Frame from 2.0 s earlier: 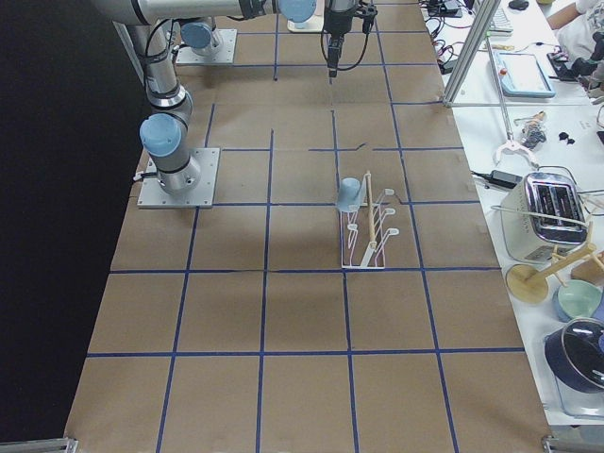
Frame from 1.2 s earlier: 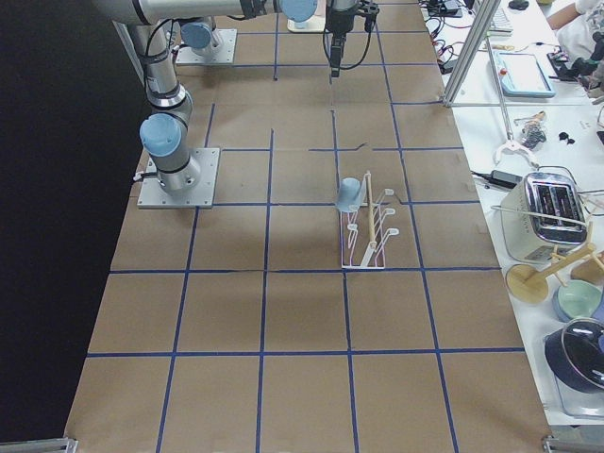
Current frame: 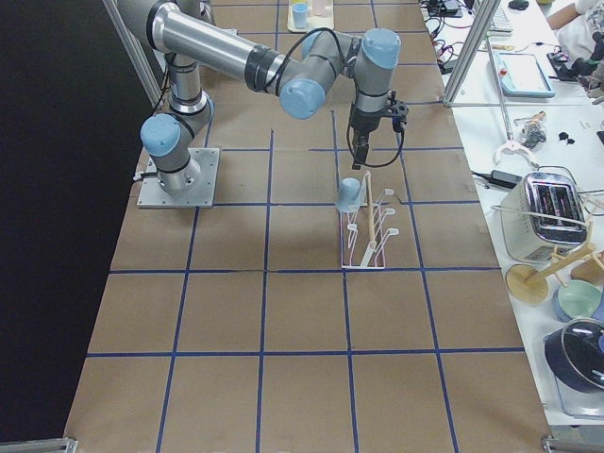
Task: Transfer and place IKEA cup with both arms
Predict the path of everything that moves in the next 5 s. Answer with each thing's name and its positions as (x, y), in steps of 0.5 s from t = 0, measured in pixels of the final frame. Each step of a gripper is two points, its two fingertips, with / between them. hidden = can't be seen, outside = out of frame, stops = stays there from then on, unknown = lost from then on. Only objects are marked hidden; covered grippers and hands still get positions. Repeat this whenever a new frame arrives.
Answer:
light blue cup: (349, 194) (349, 194) (349, 194) (349, 194) (349, 193) (349, 193) (352, 180) (341, 156) (327, 133) hidden hidden
black two-finger gripper: (357, 169)/(359, 161) (353, 183)/(355, 175) (348, 198)/(351, 188) (350, 197)/(352, 188) (351, 196)/(353, 188) (353, 195)/(354, 188) (357, 181)/(357, 174) (348, 158)/(348, 151) (331, 127)/(332, 121) (322, 91)/(326, 86) (318, 61)/(322, 57)

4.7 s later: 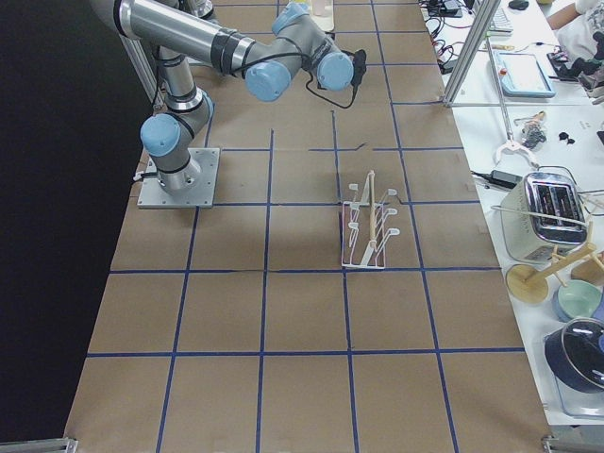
black two-finger gripper: (318, 76)/(323, 70) (317, 50)/(321, 47) (317, 24)/(320, 24) (316, 6)/(319, 8) (316, 5)/(319, 9) (316, 5)/(319, 10) (316, 4)/(319, 10) (323, 13)/(323, 22) (329, 35)/(327, 42) (329, 85)/(330, 76) (328, 78)/(328, 71)

